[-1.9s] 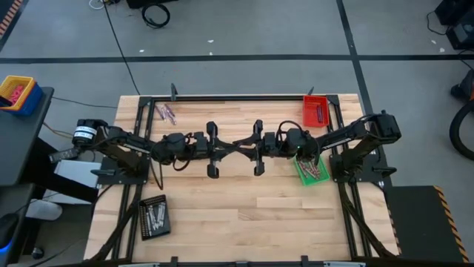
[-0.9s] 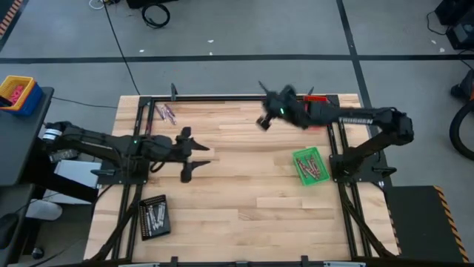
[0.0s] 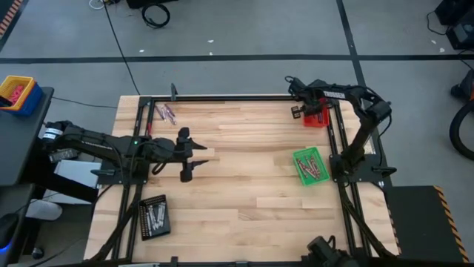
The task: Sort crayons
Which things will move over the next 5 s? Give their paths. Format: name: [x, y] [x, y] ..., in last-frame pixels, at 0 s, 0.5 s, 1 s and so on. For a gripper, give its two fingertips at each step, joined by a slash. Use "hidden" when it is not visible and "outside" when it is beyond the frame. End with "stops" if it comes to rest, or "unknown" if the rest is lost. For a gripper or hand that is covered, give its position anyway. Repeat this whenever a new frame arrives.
purple crayon: [170, 111] hidden [170, 111] [170, 111] [170, 111] [171, 112] hidden hidden hidden [250, 137] hidden
robot's left gripper: [207, 148]/[208, 160] [195, 120]/[202, 125] [171, 103]/[177, 103] [165, 103]/[170, 101] [169, 107]/[175, 106] [175, 109]/[175, 109] [199, 92]/[200, 92] [241, 129]/[241, 130] [250, 140]/[250, 142] [250, 135]/[250, 136] [245, 129]/[246, 134]
robot's right gripper: [312, 114]/[314, 114] [292, 92]/[300, 88] [260, 121]/[265, 113] [259, 120]/[264, 112] [258, 121]/[263, 113] [259, 121]/[264, 113] [264, 127]/[269, 117] [249, 138]/[252, 125] [249, 148]/[249, 135] [246, 141]/[246, 136] [246, 137]/[246, 136]

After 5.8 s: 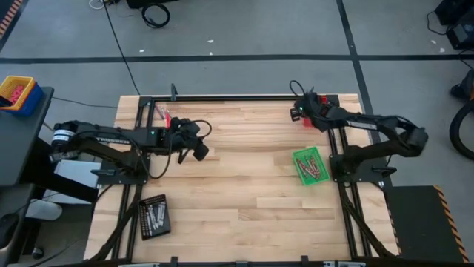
robot's left gripper: [198, 130]/[205, 136] [200, 131]/[207, 137] [168, 118]/[177, 118] [158, 115]/[165, 113] [158, 115]/[164, 112] [162, 115]/[165, 112] [168, 101]/[173, 100] [179, 111]/[183, 109] [182, 113]/[185, 112] [196, 109]/[196, 109] [177, 129]/[178, 129]
robot's right gripper: [308, 104]/[309, 104] [309, 110]/[311, 110] [295, 101]/[303, 99] [282, 101]/[289, 96] [280, 102]/[287, 97] [280, 102]/[287, 97] [280, 102]/[287, 97] [280, 102]/[287, 97] [280, 101]/[287, 97] [275, 111]/[280, 103] [271, 114]/[276, 105]

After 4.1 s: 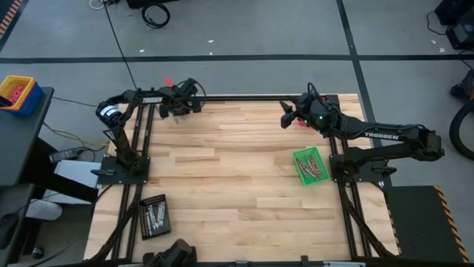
robot's left gripper: [185, 113]/[185, 113] [199, 110]/[199, 110] [168, 132]/[170, 132] [171, 132]/[177, 131] [169, 130]/[174, 129] [169, 133]/[174, 131] [171, 134]/[172, 134] [171, 139]/[173, 139] [171, 172]/[172, 172] [156, 209]/[158, 209] [155, 212]/[158, 212]
robot's right gripper: [280, 102]/[287, 97] [273, 112]/[278, 104] [271, 115]/[276, 106] [271, 114]/[276, 105] [271, 114]/[276, 105] [271, 114]/[276, 105] [271, 114]/[276, 105] [271, 114]/[276, 105] [271, 114]/[276, 105] [274, 105]/[280, 96] [274, 100]/[279, 91]

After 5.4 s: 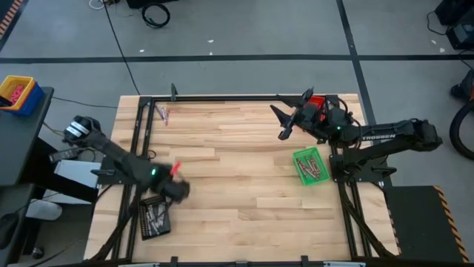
brown crayon: [167, 116] hidden [167, 116] [167, 116] [167, 116] [171, 119] [181, 125] [186, 129] [191, 133] [193, 133] [206, 135]
robot's left gripper: [165, 194]/[172, 194] [172, 124]/[178, 124] [166, 109]/[171, 109] [162, 108]/[168, 108] [158, 110]/[164, 110] [162, 113]/[167, 113] [164, 110]/[170, 111] [193, 126]/[196, 131] [188, 123]/[195, 129] [196, 130]/[198, 132] [209, 132]/[210, 132]
robot's right gripper: [270, 104]/[276, 95] [268, 119]/[273, 109] [278, 109]/[286, 101] [278, 106]/[287, 98] [279, 104]/[287, 96] [279, 104]/[287, 97] [279, 103]/[287, 95] [277, 104]/[285, 96] [276, 107]/[283, 99] [276, 106]/[284, 98] [279, 104]/[287, 96]

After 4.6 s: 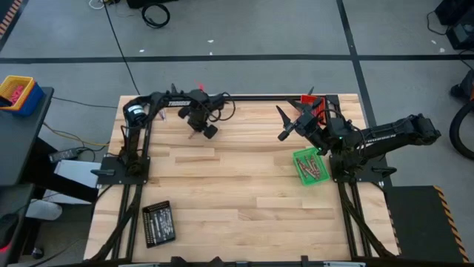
brown crayon: [193, 133] [210, 136] [242, 145] [241, 148] [254, 145] [268, 141] hidden hidden hidden [308, 167] [308, 167]
robot's left gripper: [197, 131]/[199, 132] [215, 130]/[216, 131] [243, 141]/[243, 142] [242, 147]/[242, 148] [242, 148]/[242, 149] [231, 140]/[231, 149] [215, 138]/[216, 148] [216, 139]/[218, 147] [191, 108]/[197, 113] [173, 98]/[172, 105] [164, 107]/[161, 113]
robot's right gripper: [276, 106]/[284, 98] [277, 106]/[285, 98] [259, 147]/[260, 136] [240, 154]/[244, 143] [239, 153]/[240, 149] [253, 147]/[254, 146] [309, 164]/[310, 163] [309, 167]/[314, 163] [275, 129]/[282, 122] [269, 127]/[275, 120] [272, 123]/[279, 116]

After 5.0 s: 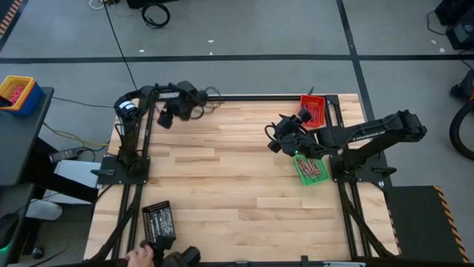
robot's left gripper: [164, 107]/[161, 113] [164, 111]/[160, 117] [163, 111]/[159, 117] [165, 121]/[165, 128] [159, 110]/[162, 112] [155, 113]/[156, 113] [161, 116]/[161, 116] [160, 118]/[160, 118] [158, 114]/[158, 114] [171, 111]/[171, 111] [179, 106]/[185, 107]
robot's right gripper: [272, 123]/[279, 116] [273, 123]/[280, 116] [271, 124]/[278, 117] [271, 124]/[277, 117] [269, 124]/[276, 117] [269, 125]/[275, 118] [268, 125]/[275, 118] [267, 126]/[274, 119] [267, 127]/[273, 120] [266, 125]/[272, 118] [265, 129]/[270, 122]

